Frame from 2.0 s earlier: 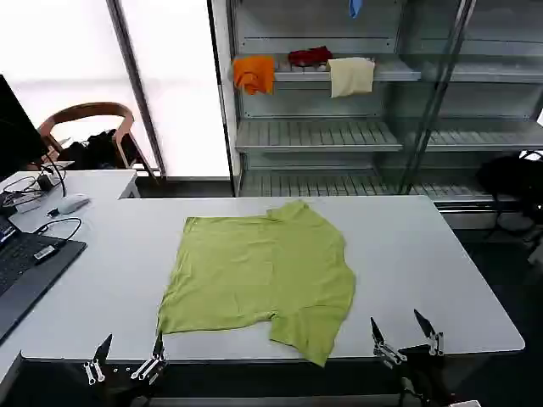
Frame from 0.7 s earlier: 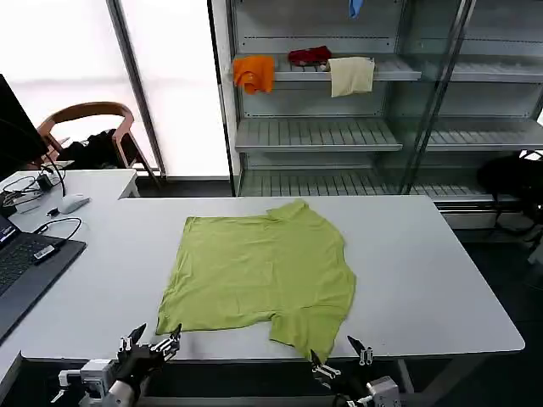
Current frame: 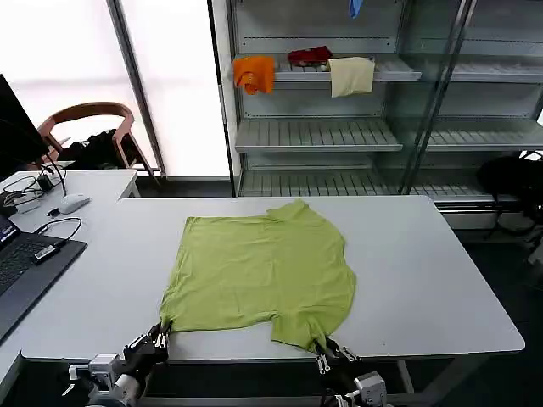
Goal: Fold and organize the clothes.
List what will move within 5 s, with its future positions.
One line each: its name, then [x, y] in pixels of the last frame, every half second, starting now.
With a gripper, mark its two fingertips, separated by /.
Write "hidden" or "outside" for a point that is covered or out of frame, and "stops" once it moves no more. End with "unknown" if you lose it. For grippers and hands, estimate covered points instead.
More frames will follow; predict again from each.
green T-shirt: [265, 272] [265, 272] [265, 262] [265, 251] stops
robot's left gripper: [169, 323]/[170, 323] [170, 312]/[170, 312] [175, 287]/[175, 287] [178, 263]/[178, 263] [181, 256]/[182, 256] [166, 257]/[195, 255] [159, 257]/[189, 256] [165, 276]/[195, 275] [163, 279]/[191, 277] [174, 280]/[180, 280] [178, 281]/[178, 281]
robot's right gripper: [318, 335]/[318, 335] [324, 315]/[324, 315] [339, 278]/[339, 278] [336, 265]/[336, 265] [331, 259]/[331, 259] [319, 264]/[344, 252] [326, 263]/[353, 251] [332, 279]/[360, 270] [331, 284]/[358, 275] [337, 284]/[347, 280] [343, 278]/[343, 278]

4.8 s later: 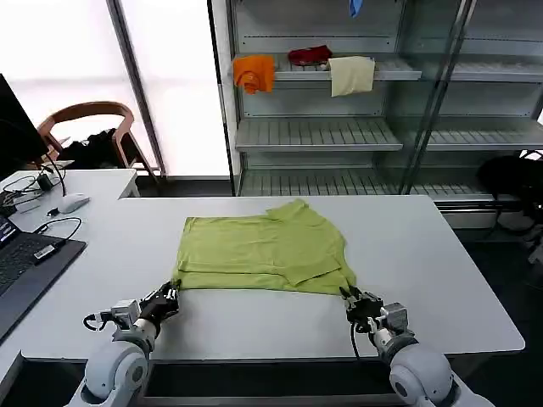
green T-shirt: [265, 250] [265, 252] [260, 272] [255, 293] [254, 303] stops
robot's left gripper: [177, 281]/[177, 281] [174, 279]/[174, 279] [161, 295]/[161, 295] [149, 331]/[150, 331] [125, 344]/[162, 339] [110, 315]/[151, 312] [133, 268]/[168, 267] [148, 259]/[178, 257] [157, 256]/[185, 255] [156, 260]/[179, 259] [170, 265]/[171, 265]
robot's right gripper: [343, 281]/[343, 281] [346, 279]/[346, 279] [350, 299]/[350, 299] [352, 331]/[352, 331] [340, 347]/[371, 333] [342, 307]/[374, 294] [314, 238]/[341, 228] [280, 223]/[303, 213] [276, 229]/[297, 219] [276, 235]/[290, 227] [284, 233]/[284, 233]

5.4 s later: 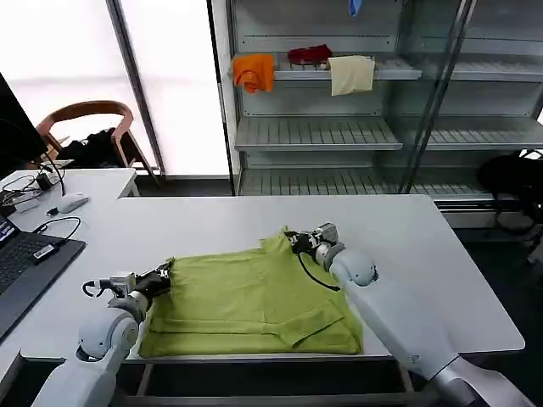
green T-shirt: [253, 302] [253, 302] [253, 304] [252, 312] [253, 318] [254, 322] [256, 322] [259, 321] [261, 321] stops
robot's left gripper: [171, 261]/[171, 261] [164, 252]/[164, 252] [161, 266]/[161, 266] [155, 285]/[155, 285] [152, 300]/[152, 300] [149, 305]/[150, 305] [151, 313]/[153, 313] [137, 310]/[170, 314] [125, 306]/[160, 311] [138, 311]/[173, 311] [158, 316]/[182, 312]
robot's right gripper: [283, 227]/[283, 227] [284, 226]/[284, 226] [290, 242]/[290, 242] [301, 260]/[301, 260] [305, 277]/[305, 277] [307, 289]/[307, 289] [312, 296]/[312, 296] [316, 301]/[345, 292] [346, 282]/[378, 281] [362, 274]/[395, 273] [372, 269]/[406, 269]

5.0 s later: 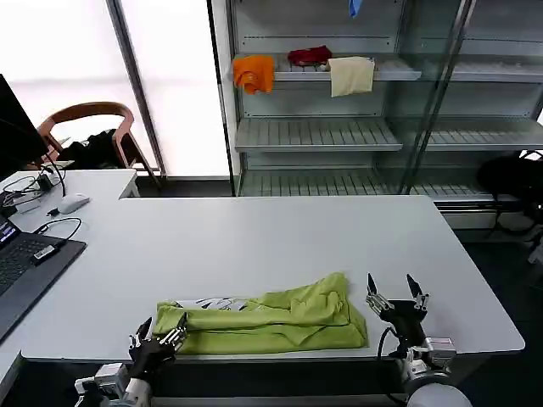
green T-shirt: [264, 321] [266, 321] [217, 314] [168, 307] [188, 306] [199, 309] [203, 309] stops
robot's left gripper: [158, 316]/[182, 312] [177, 319]/[177, 319] [148, 295]/[148, 295] [72, 272]/[72, 272] [145, 262]/[145, 262] [212, 282]/[212, 282] [221, 284]/[251, 294] [216, 267]/[248, 279] [171, 262]/[205, 269] [144, 296]/[176, 293] [149, 305]/[177, 300]
robot's right gripper: [372, 269]/[406, 269] [374, 263]/[407, 264] [370, 257]/[404, 258] [367, 252]/[401, 251] [367, 250]/[401, 250] [366, 250]/[400, 250] [365, 251]/[399, 251] [362, 250]/[396, 250] [362, 248]/[397, 247] [365, 249]/[400, 247] [366, 251]/[401, 250]

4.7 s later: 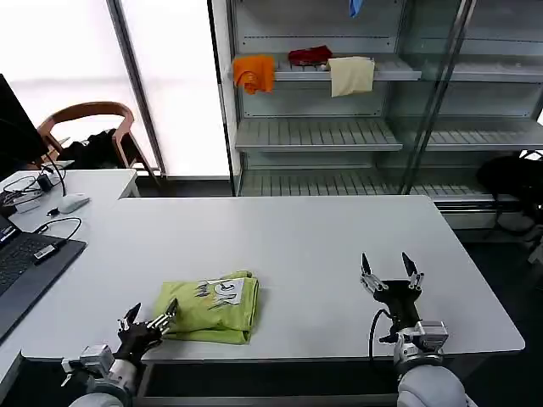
green T-shirt: [206, 309] [207, 309] [204, 308] [195, 304] [182, 297] [168, 290] [189, 283] [210, 285] [218, 289] stops
robot's left gripper: [145, 302]/[175, 298] [164, 303]/[170, 302] [171, 301]/[171, 301] [143, 286]/[143, 286] [81, 227]/[81, 227] [179, 280]/[179, 280] [217, 266]/[243, 285] [216, 234]/[247, 249] [158, 225]/[198, 235] [146, 246]/[185, 254] [146, 254]/[185, 261]
robot's right gripper: [365, 250]/[400, 248] [367, 251]/[401, 250] [366, 250]/[400, 249] [364, 247]/[398, 246] [365, 247]/[399, 246] [366, 249]/[401, 248] [364, 247]/[398, 246] [348, 248]/[381, 245] [296, 256]/[326, 250] [259, 282]/[285, 274] [258, 286]/[258, 286]

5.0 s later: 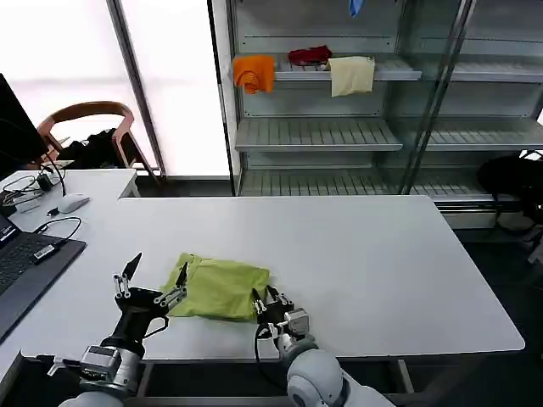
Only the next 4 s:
green T-shirt: [218, 289] [223, 285] [263, 273] [273, 272] stops
robot's left gripper: [146, 254]/[185, 261] [147, 256]/[186, 264] [153, 260]/[191, 267] [155, 261]/[193, 269] [157, 267]/[195, 273] [156, 291]/[193, 295] [150, 306]/[187, 309] [149, 312]/[187, 315] [151, 313]/[189, 315]
robot's right gripper: [258, 286]/[258, 286] [265, 268]/[265, 268] [291, 256]/[318, 252] [315, 255]/[342, 251] [335, 234]/[367, 230] [366, 270]/[402, 268] [383, 290]/[422, 289] [383, 299]/[422, 297] [385, 306]/[425, 305]

